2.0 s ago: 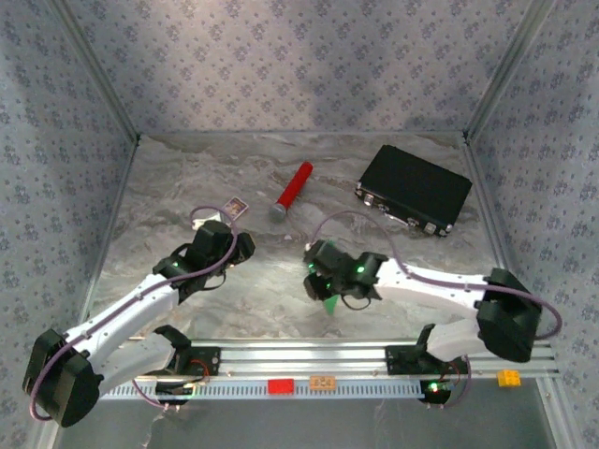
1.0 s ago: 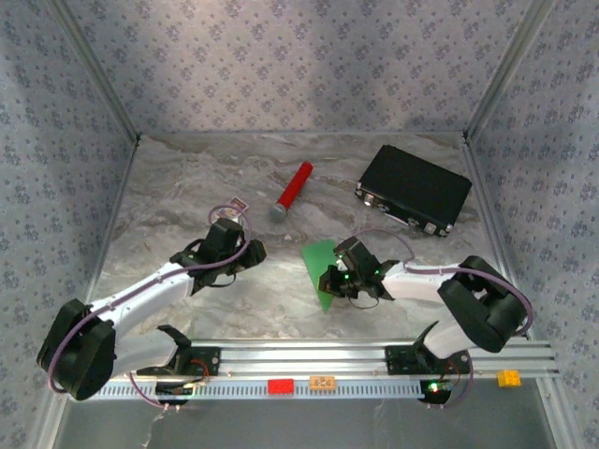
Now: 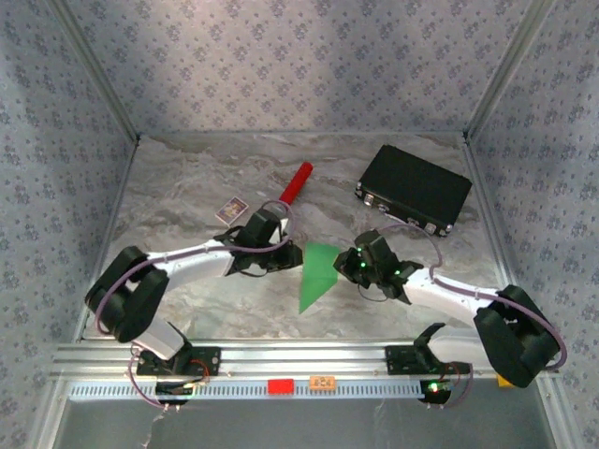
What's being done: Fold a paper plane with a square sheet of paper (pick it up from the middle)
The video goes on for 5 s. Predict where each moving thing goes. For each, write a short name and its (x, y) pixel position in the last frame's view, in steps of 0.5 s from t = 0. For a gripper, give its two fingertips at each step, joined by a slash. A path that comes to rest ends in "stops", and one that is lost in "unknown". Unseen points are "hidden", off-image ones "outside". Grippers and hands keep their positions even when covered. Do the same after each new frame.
robot's left gripper: (299, 261)/(302, 260) (307, 271)/(309, 270) (308, 271)/(309, 271) (308, 271)/(309, 271) (308, 271)/(309, 271) (308, 271)/(309, 271) (308, 271)/(309, 271) (308, 271)/(309, 271) (303, 270)/(308, 268) (301, 275)/(312, 278) (308, 282)/(320, 291)
robot's right gripper: (336, 263)/(338, 266) (339, 270)/(345, 274) (334, 275)/(342, 281) (332, 266)/(339, 271) (332, 266)/(338, 272) (330, 266)/(335, 271) (329, 264)/(334, 268) (328, 264)/(332, 266) (330, 263)/(330, 263) (334, 261)/(334, 261) (334, 259)/(334, 260)

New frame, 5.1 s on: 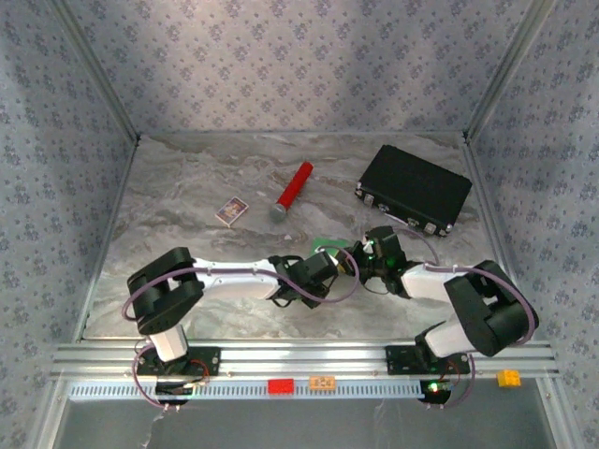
robot's left gripper: (307, 283)/(319, 292) (308, 282)/(314, 288) (309, 282)/(313, 286) (308, 282)/(312, 285) (310, 283)/(310, 283) (305, 285)/(305, 285) (311, 285)/(311, 285) stops
robot's right gripper: (334, 258)/(334, 259) (334, 257)/(334, 258) (334, 257)/(334, 258) (334, 257)/(334, 258) (334, 257)/(334, 258) (347, 253)/(350, 258) (357, 256)/(361, 262) (356, 259)/(360, 265) (342, 263)/(345, 265) (317, 263)/(319, 263) (317, 260)/(318, 261)

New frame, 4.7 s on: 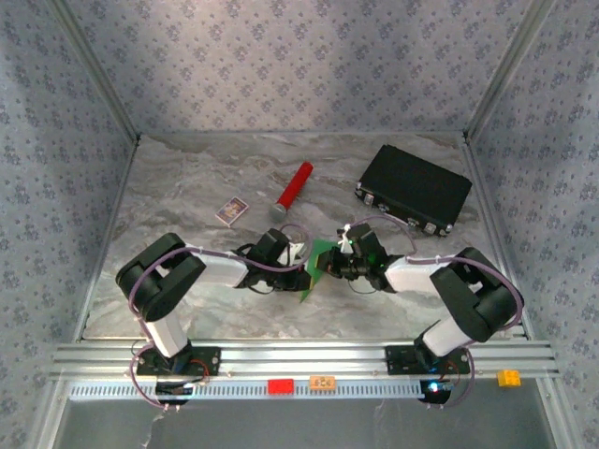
robot's left gripper: (311, 286)/(311, 286) (310, 285)/(310, 285) (309, 285)/(309, 285) (309, 284)/(309, 284) (309, 284)/(309, 284) (306, 285)/(308, 285) (304, 288)/(305, 288) (302, 294)/(302, 294) (301, 296)/(301, 296) (299, 298)/(299, 298) (297, 299)/(297, 299)

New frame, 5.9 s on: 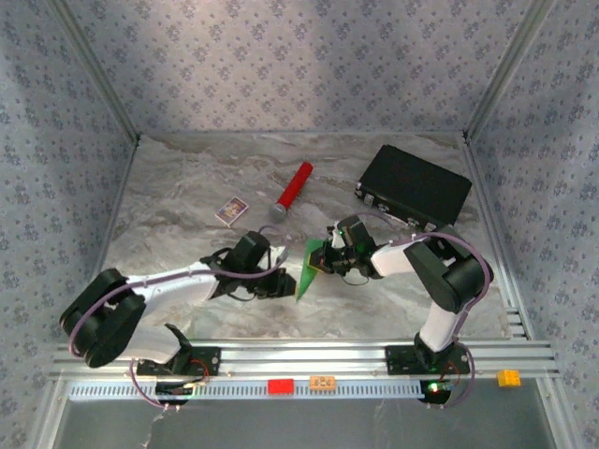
robot's left gripper: (295, 293)/(297, 292) (316, 279)/(316, 279) (313, 283)/(313, 283) (303, 293)/(304, 293) (295, 304)/(295, 304) (296, 285)/(296, 285) (307, 278)/(307, 278) (304, 280)/(304, 280) (302, 283)/(302, 283) (312, 271)/(312, 271) (309, 279)/(309, 279)

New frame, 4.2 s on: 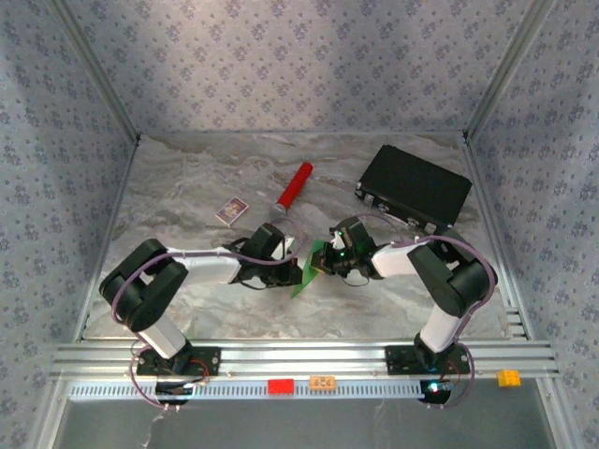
robot's left gripper: (302, 281)/(302, 281) (310, 278)/(310, 278) (309, 279)/(309, 279) (309, 279)/(309, 279) (309, 279)/(309, 279) (309, 279)/(309, 279) (309, 279)/(309, 279) (309, 279)/(309, 279) (311, 277)/(311, 277) (320, 274)/(320, 274) (310, 284)/(311, 284)
robot's right gripper: (311, 263)/(312, 264) (312, 262)/(313, 263) (320, 255)/(320, 255) (313, 264)/(314, 264) (327, 255)/(328, 255) (341, 247)/(341, 248) (350, 237)/(351, 237) (330, 253)/(330, 254) stops

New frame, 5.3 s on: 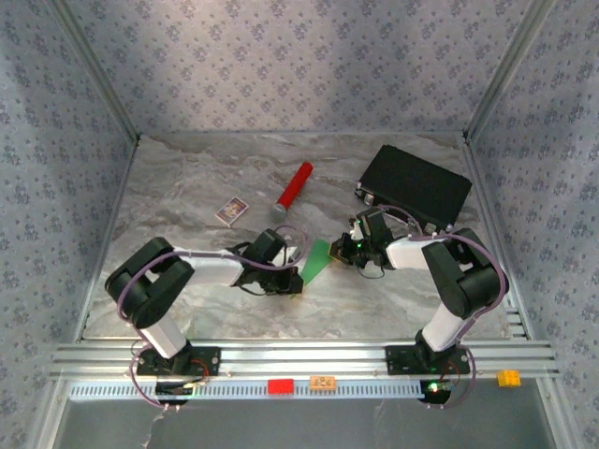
robot's left gripper: (302, 292)/(302, 292) (290, 300)/(290, 300) (296, 269)/(296, 269) (296, 273)/(299, 272) (300, 277)/(303, 277) (302, 284)/(306, 283) (300, 277)/(304, 276) (301, 281)/(306, 280) (306, 280)/(311, 279) (307, 282)/(313, 281) (310, 283)/(315, 283)
robot's right gripper: (330, 253)/(331, 253) (330, 253)/(330, 253) (330, 249)/(333, 251) (334, 264)/(338, 265) (333, 267)/(337, 269) (332, 269)/(336, 271) (330, 271)/(334, 273) stops

